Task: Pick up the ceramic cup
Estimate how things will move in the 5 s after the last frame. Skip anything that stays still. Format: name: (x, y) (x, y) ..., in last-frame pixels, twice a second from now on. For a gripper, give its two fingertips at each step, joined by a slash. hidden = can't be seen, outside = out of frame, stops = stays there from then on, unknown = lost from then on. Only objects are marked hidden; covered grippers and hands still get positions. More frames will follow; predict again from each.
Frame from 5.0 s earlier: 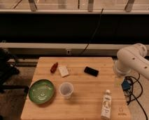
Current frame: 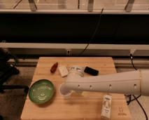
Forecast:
robot's right gripper: (86, 97)/(73, 85) (86, 95)/(73, 84) (86, 92)/(73, 81) (87, 90)/(73, 79) (84, 95)/(70, 84) (82, 99)/(67, 88) (81, 100)/(65, 90) (81, 101)/(66, 92) (79, 102)/(64, 93) (78, 102)/(65, 93) (73, 99)/(68, 96)

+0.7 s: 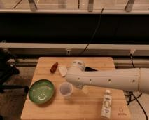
robot's right gripper: (86, 93)/(73, 83) (87, 90)/(73, 79) (86, 91)/(72, 80) (84, 97)/(69, 86) (81, 99)/(66, 89) (81, 100)/(65, 91) (80, 102)/(65, 92) (79, 102)/(64, 93) (76, 101)/(66, 95) (71, 98)/(69, 97) (70, 98)/(70, 97)

